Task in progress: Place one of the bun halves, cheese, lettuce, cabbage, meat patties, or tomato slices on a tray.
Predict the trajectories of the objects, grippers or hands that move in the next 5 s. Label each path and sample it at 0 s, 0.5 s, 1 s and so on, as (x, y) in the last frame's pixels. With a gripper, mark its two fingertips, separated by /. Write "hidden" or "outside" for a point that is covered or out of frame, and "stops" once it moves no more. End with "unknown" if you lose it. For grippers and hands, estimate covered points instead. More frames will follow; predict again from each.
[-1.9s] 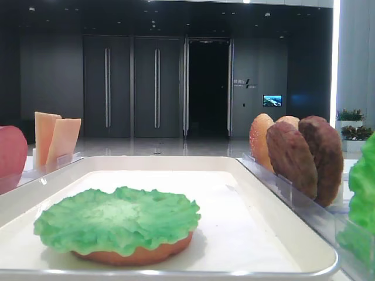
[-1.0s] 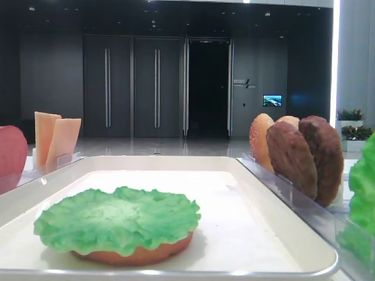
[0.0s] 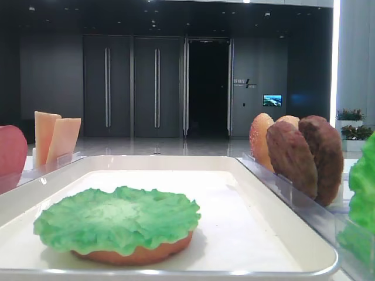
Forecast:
black robot gripper: outside outside outside (2, 94)/(0, 94) (19, 92)/(0, 92) (35, 100)/(0, 101) (47, 122)/(0, 123) (54, 140)/(0, 141) (34, 144)/(0, 144) (18, 142)/(2, 142) (10, 139)/(0, 140)

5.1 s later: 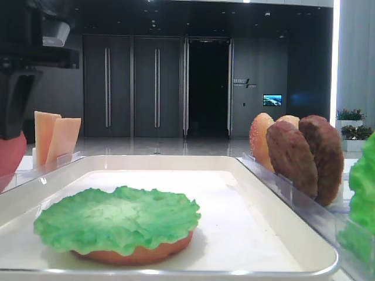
red tomato slice: (2, 157) (14, 115) (33, 85) (65, 96) (99, 100) (119, 135) (139, 159) (138, 171) (140, 182) (127, 196) (118, 214)
green lettuce leaf: (117, 220) (117, 220) (117, 220) (117, 220) (117, 220) (117, 220) (117, 220) (118, 220) (125, 222) stops
brown bun half: (131, 239) (131, 239) (131, 239) (131, 239) (131, 239) (131, 239) (131, 239) (132, 239) (139, 241) stops
black robot gripper: (8, 138)/(0, 139) (18, 88)/(2, 90) (37, 53)/(14, 57) (63, 59)/(33, 63) (92, 62)/(61, 68) (110, 97)/(83, 103) (130, 119)/(103, 127) (129, 132)/(104, 139) (127, 146)/(102, 154) (113, 152)/(76, 174) (82, 120)/(38, 137)

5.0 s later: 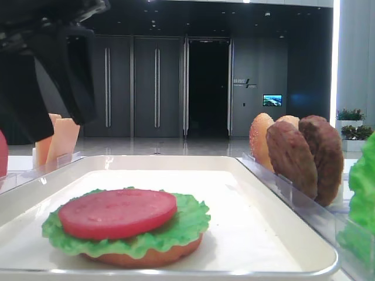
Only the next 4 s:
black robot gripper: (86, 123)/(41, 140) (39, 91)/(0, 102) outside outside outside outside outside outside outside

